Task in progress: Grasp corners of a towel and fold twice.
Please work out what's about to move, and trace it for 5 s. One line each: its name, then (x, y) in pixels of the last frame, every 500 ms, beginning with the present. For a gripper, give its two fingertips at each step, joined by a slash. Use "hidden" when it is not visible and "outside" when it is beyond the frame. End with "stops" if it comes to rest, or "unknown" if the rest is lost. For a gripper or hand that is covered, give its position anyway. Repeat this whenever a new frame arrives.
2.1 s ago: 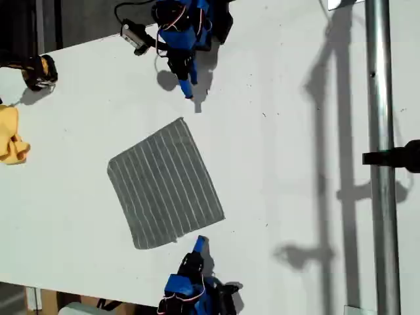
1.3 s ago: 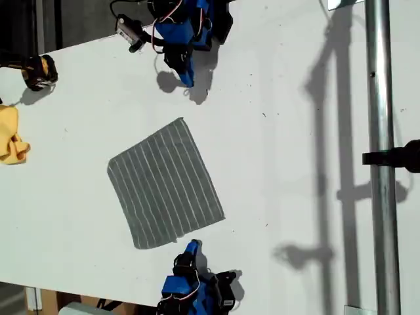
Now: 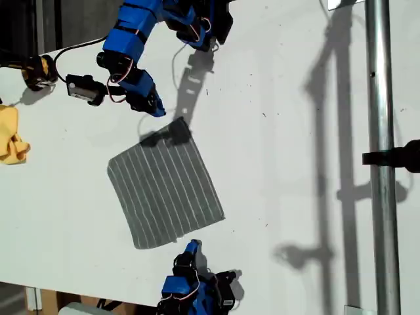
robot's left gripper: (196, 239)/(196, 239) (196, 239)/(196, 239) (196, 239)/(196, 239) (196, 239)/(196, 239) (196, 239)/(196, 239) (196, 239)/(196, 239) (196, 239)/(196, 239) (196, 239)/(196, 239) (195, 239)/(195, 239) (186, 237)/(186, 237) (181, 218)/(181, 218)
robot's right gripper: (159, 109)/(159, 109) (156, 112)/(156, 132) (157, 113)/(158, 138) (171, 118)/(176, 140) (171, 117)/(176, 137) (174, 114)/(179, 132) (174, 113)/(178, 126) (174, 116)/(174, 118) (176, 118)/(176, 118) stops

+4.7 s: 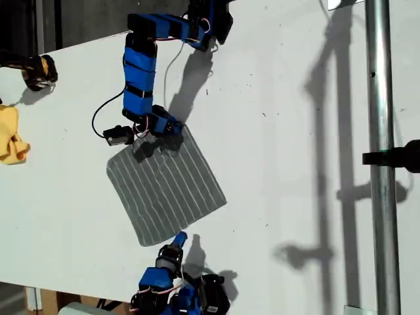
robot's left gripper: (184, 229)/(184, 229) (180, 214)/(180, 214) (187, 212)/(175, 222) (197, 206)/(185, 216) (207, 202)/(197, 214) (212, 203)/(204, 214) (212, 202)/(211, 202) (212, 200)/(211, 201) (218, 204)/(218, 204) (200, 206)/(200, 206) (166, 212)/(165, 212)
robot's right gripper: (176, 120)/(176, 120) (175, 120)/(176, 120) (176, 119)/(176, 119) (176, 118)/(176, 119) (176, 118)/(176, 118) (175, 118)/(175, 118) (173, 119)/(173, 119) (171, 120)/(172, 120) (173, 108)/(173, 108) (158, 118)/(158, 118) (137, 136)/(138, 137)

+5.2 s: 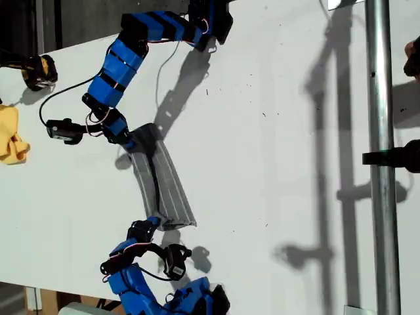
grey striped towel: (159, 177) (147, 180) (149, 180) (153, 179) (152, 175) (150, 170) (150, 169) stops
robot's left gripper: (158, 215)/(158, 215) (145, 217)/(145, 217) (146, 223)/(146, 223) (162, 222)/(162, 222) (175, 220)/(175, 220) (174, 221)/(171, 233) (167, 223)/(165, 240) (163, 236)/(163, 253) (185, 238)/(186, 240) (194, 235)/(194, 236) (194, 235)/(194, 236)
robot's right gripper: (127, 138)/(127, 139) (106, 145)/(106, 146) (109, 141)/(109, 142) (136, 132)/(136, 132) (145, 129)/(145, 129) (142, 117)/(142, 118) (135, 118)/(135, 140) (122, 85)/(119, 108) (141, 69)/(136, 90) (144, 57)/(137, 76) (123, 91)/(124, 112)

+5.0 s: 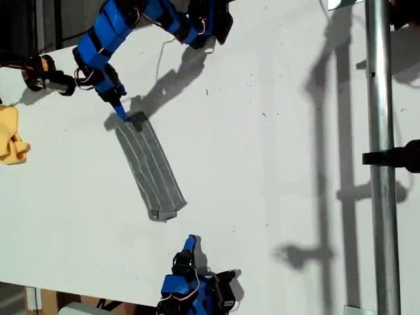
grey striped towel: (150, 167) (150, 167) (150, 165) (150, 165) (156, 142) (165, 135) (166, 140) (164, 148) (162, 151) (159, 153) (157, 155)
robot's right gripper: (123, 91)/(124, 112) (131, 113)/(135, 132) (132, 120)/(134, 130) (136, 124)/(137, 124) (145, 94)/(145, 95) (163, 82)/(163, 83) (147, 112)/(147, 112) (146, 140)/(146, 141) (146, 153)/(146, 155) (122, 163)/(120, 182) (149, 101)/(149, 102)

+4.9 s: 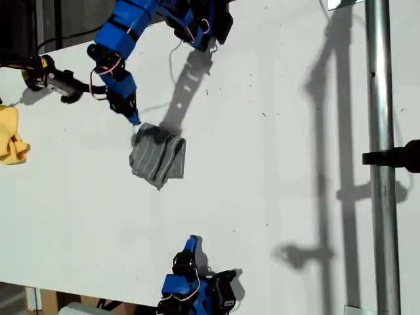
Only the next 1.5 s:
robot's left gripper: (195, 234)/(195, 235) (201, 236)/(201, 236) (203, 239)/(203, 239) (203, 239)/(203, 239)
robot's right gripper: (134, 118)/(133, 120) (187, 82)/(187, 82) (198, 81)/(195, 88) (199, 81)/(197, 88)

